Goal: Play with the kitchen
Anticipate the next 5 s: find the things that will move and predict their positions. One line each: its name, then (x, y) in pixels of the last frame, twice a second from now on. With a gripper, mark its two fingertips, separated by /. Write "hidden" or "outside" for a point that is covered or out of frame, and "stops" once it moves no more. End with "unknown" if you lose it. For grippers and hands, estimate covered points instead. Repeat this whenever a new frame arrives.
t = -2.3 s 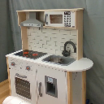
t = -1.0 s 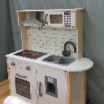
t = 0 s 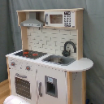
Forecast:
white robot gripper: outside outside outside outside outside (9, 70)/(8, 82) (10, 74)/(9, 85) (13, 77)/(13, 88) (18, 75)/(18, 86) (21, 74)/(22, 85) (23, 73)/(23, 83)

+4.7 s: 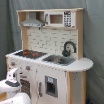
white toy oven door with window and gray handle: (23, 88) (23, 88) (23, 89) (22, 89) (21, 90) (20, 90) (18, 91) (16, 91) (14, 91) (13, 91) (12, 91)
white robot gripper: (22, 73)/(23, 84) (23, 73)/(24, 82) (23, 75)/(23, 81) (23, 76)/(23, 80) (22, 78)/(22, 80) (20, 78)/(20, 80) (18, 79)/(18, 81) (15, 79)/(15, 81) (12, 79)/(12, 81) (11, 79)/(11, 82) (9, 78)/(9, 83)

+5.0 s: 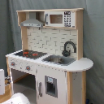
white robot gripper: (9, 78)/(9, 83) (9, 77)/(9, 85) (8, 76)/(8, 88) (3, 70)/(4, 82) (1, 69)/(1, 80) (2, 69)/(0, 79) (2, 64)/(0, 75) (2, 60)/(0, 71) (1, 57)/(0, 68) (1, 56)/(0, 67) outside

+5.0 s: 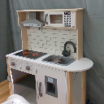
white robot gripper: outside outside (3, 50)/(3, 61) (6, 53)/(6, 63) (10, 57)/(8, 66) (13, 62)/(10, 68) (16, 65)/(12, 69) (19, 68)/(14, 70) (21, 70)/(14, 69) (22, 72)/(14, 69) (21, 73)/(15, 70)

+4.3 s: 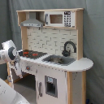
white toy oven door with window and gray handle: (12, 91) (12, 91) (12, 91) (12, 91) (12, 91) (12, 91) hidden hidden hidden hidden (8, 91)
white robot gripper: (22, 71)/(14, 69) (22, 73)/(15, 70) (21, 74)/(15, 70) (21, 74)/(15, 70) (21, 75)/(15, 70) (21, 76)/(16, 71) (21, 78)/(16, 72) (21, 79)/(16, 73) (21, 80)/(16, 74) (18, 80)/(14, 73) (13, 80)/(10, 73)

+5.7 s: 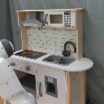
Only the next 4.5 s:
white robot gripper: (10, 80)/(8, 72) (8, 80)/(6, 71) (7, 80)/(6, 70) (7, 79)/(7, 69) (8, 77)/(8, 67) (8, 75)/(9, 65) (9, 73)/(10, 62) (10, 72)/(10, 60) (10, 71)/(10, 58) (9, 74)/(11, 65)

